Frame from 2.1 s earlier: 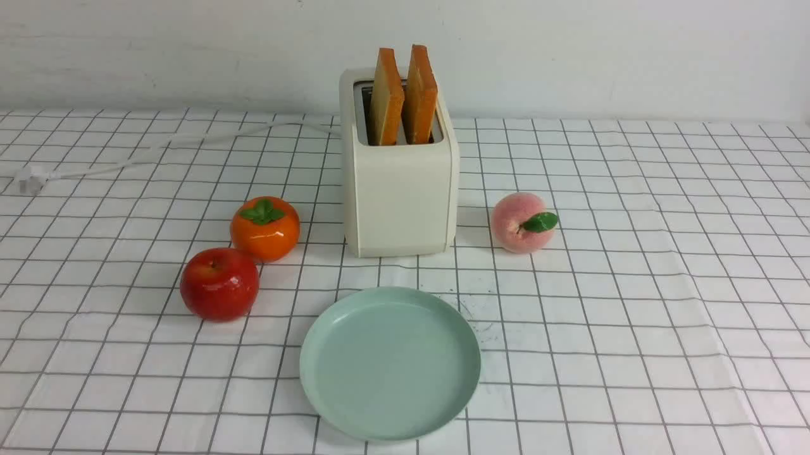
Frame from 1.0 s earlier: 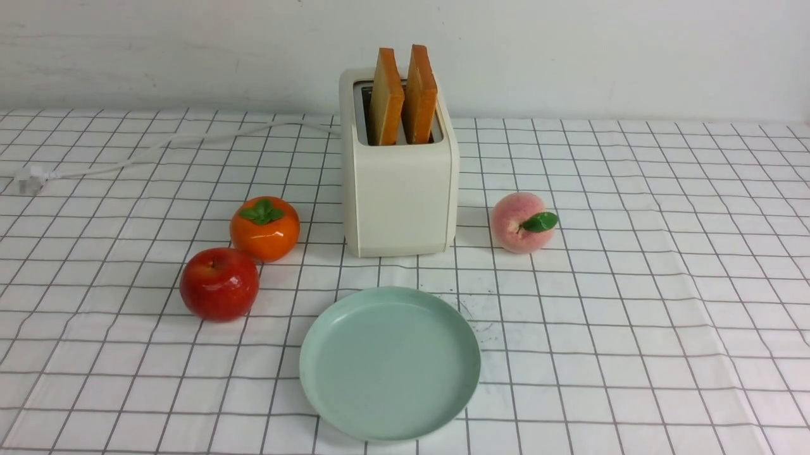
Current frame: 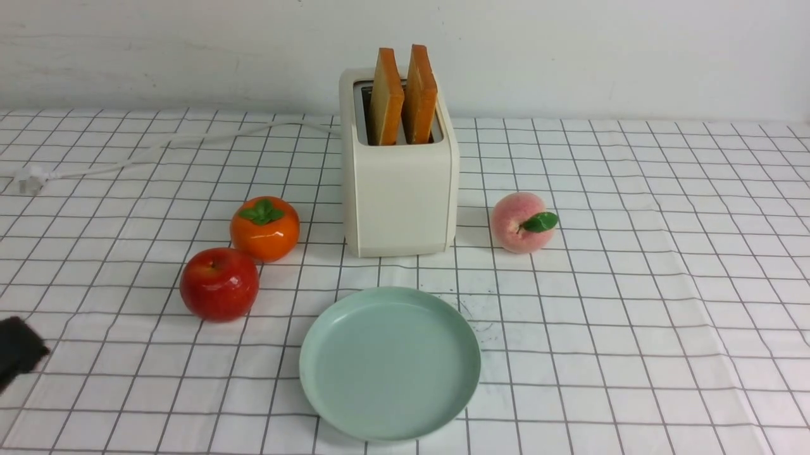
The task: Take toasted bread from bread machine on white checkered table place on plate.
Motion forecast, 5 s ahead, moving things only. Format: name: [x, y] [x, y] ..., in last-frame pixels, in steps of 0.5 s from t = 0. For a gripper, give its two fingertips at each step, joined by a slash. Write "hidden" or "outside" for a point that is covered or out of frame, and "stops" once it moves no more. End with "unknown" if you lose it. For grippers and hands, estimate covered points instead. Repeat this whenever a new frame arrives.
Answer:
toasted bread slice: [387, 105] [387, 105] [387, 105] [386, 105] [385, 105] [378, 96] [359, 48] [368, 96] [434, 311] [395, 313] [388, 332]
robot's left gripper: [17, 334]/[18, 333] [191, 297]/[191, 297] [319, 81]/[323, 81] [369, 74]/[411, 74] [372, 83]/[410, 82] [382, 85]/[389, 85] outside [339, 58]/[350, 56] [411, 270]/[419, 269] [393, 275]/[399, 273] [383, 294]/[388, 292]

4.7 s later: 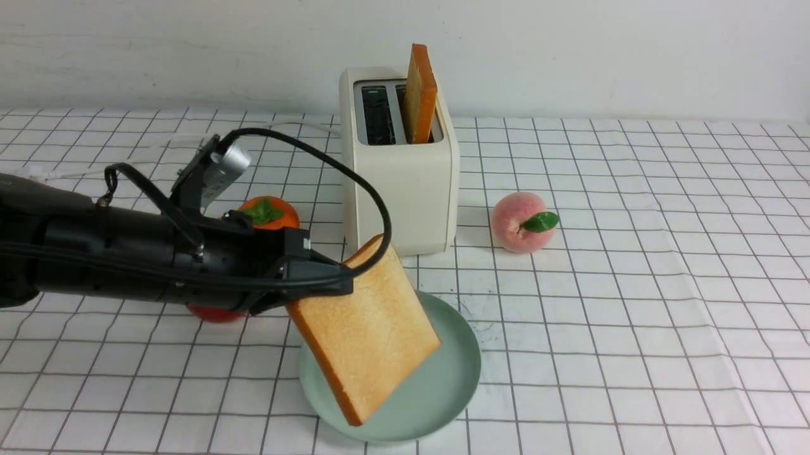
toasted bread slice: [363, 330] [405, 334] [394, 349] [385, 361] stops
robot's left gripper: [344, 286]/[350, 284] [386, 298]/[392, 296] [363, 312]/[391, 305] [328, 215]/[372, 221] [274, 140]/[274, 140] [100, 170]/[100, 170] [103, 337]/[103, 337] [71, 315]/[71, 315] [70, 313]/[70, 313] [76, 316]/[76, 316] [79, 318]/[79, 318]
robot's right gripper: outside outside outside outside outside outside outside outside [674, 250]/[681, 249] [458, 91]/[491, 90] [399, 65]/[437, 68]

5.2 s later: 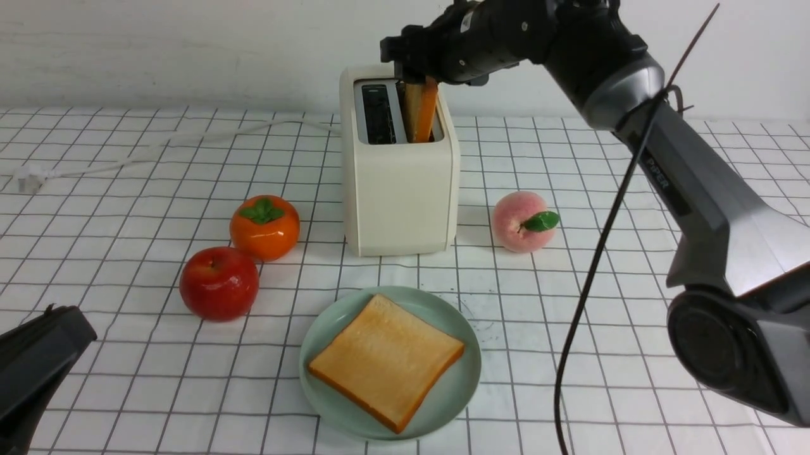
toasted bread slice: [420, 102] [422, 101] [433, 72] [436, 73] [409, 185] [383, 296] [379, 343] [390, 350] [396, 358] stops
robot's left gripper: [81, 319]/[81, 319] [83, 321]/[84, 321] [83, 321]/[84, 321] [90, 326]/[92, 326] [100, 333]/[102, 334] [100, 334]/[102, 334] [100, 334]/[103, 334] [99, 333]/[103, 334] [104, 336]/[104, 336] [97, 343]/[97, 343] [96, 342]/[96, 342]
robot's right gripper: [399, 68]/[437, 71] [416, 85]/[433, 85] [429, 49]/[440, 49] outside [511, 264]/[523, 264] [401, 277]/[409, 278] [392, 321]/[401, 322] [410, 323]/[453, 313] [562, 307]/[571, 305] outside outside

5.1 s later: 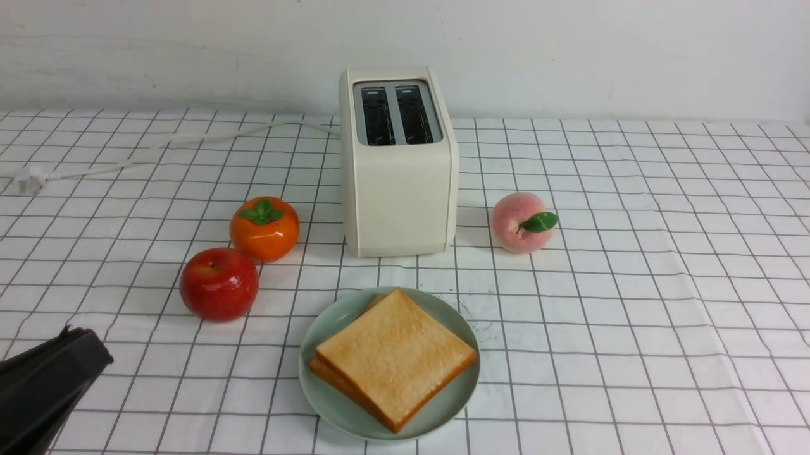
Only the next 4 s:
robot's left gripper: [96, 342]/[96, 342] [95, 341]/[95, 341] [94, 341]/[94, 341] [94, 341]/[94, 341] [67, 321]/[68, 321] [20, 389]/[20, 389] outside stops

